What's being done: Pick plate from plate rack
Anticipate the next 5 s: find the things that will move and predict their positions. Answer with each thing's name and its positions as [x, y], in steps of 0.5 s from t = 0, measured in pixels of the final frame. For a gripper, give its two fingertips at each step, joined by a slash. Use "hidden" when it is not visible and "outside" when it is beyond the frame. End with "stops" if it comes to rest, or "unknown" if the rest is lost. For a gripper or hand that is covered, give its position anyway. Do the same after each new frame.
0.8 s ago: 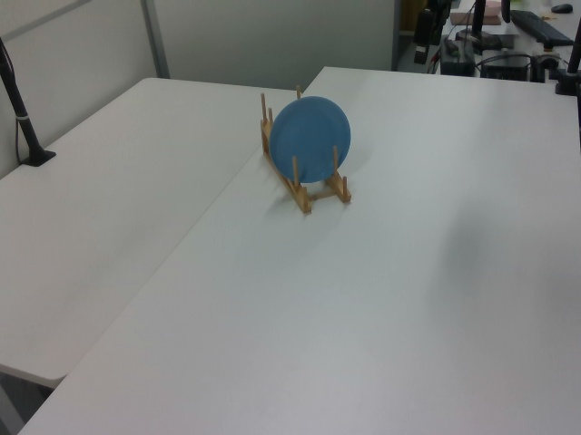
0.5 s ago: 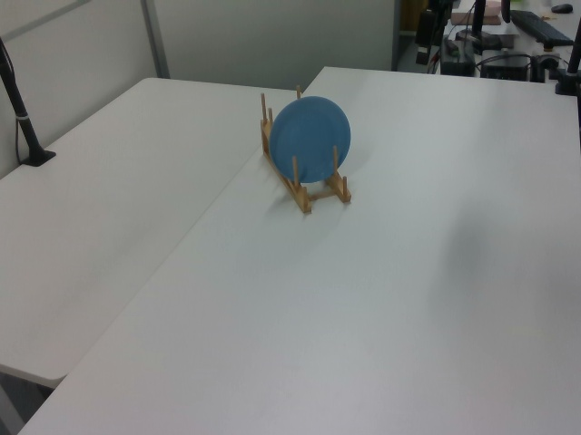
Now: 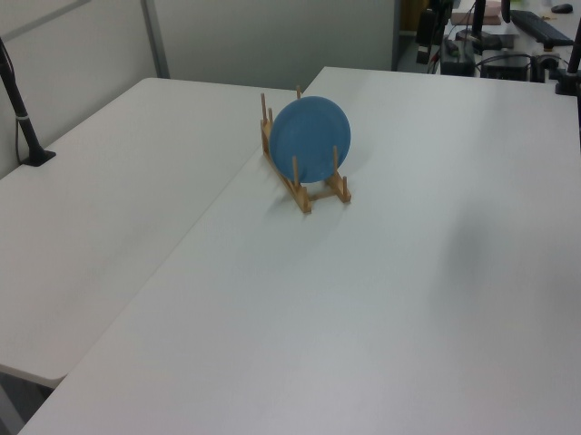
blue plate: [310, 140] [310, 140] [310, 140] [310, 140] [310, 140] [310, 140] [310, 140] [310, 140] [306, 138] [294, 123] [320, 102]
wooden plate rack: [302, 154] [302, 154] [302, 154] [302, 154] [302, 154] [302, 154] [302, 154] [302, 154] [300, 155] [289, 157] [289, 157]
gripper: [435, 45]/[422, 63] [434, 47]/[421, 64] [434, 48]/[420, 64] [432, 47]/[423, 64] [434, 43]/[431, 61] [398, 48]/[392, 65] [350, 65]/[337, 79] [333, 92]/[321, 105] [329, 100]/[322, 107] [325, 103]/[323, 105] [339, 76]/[338, 77]

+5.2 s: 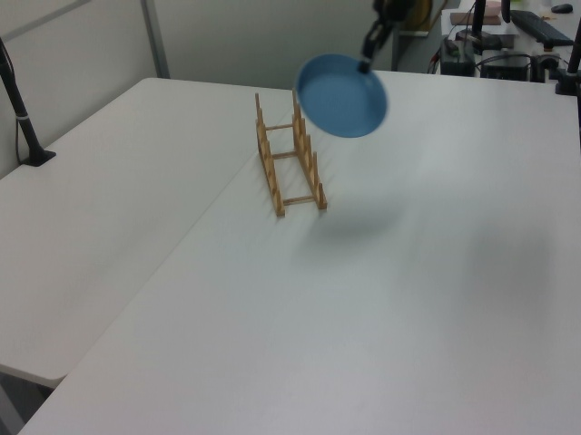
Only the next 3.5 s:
blue plate: [341, 96] [445, 104] [449, 146] [446, 178] [444, 188] stops
gripper: [362, 71]/[361, 72] [443, 80]/[443, 80] [450, 124]/[451, 125] [442, 154]/[442, 155] [440, 165]/[440, 167] [432, 107]/[432, 117] [443, 59]/[425, 67] [450, 57]/[429, 69]

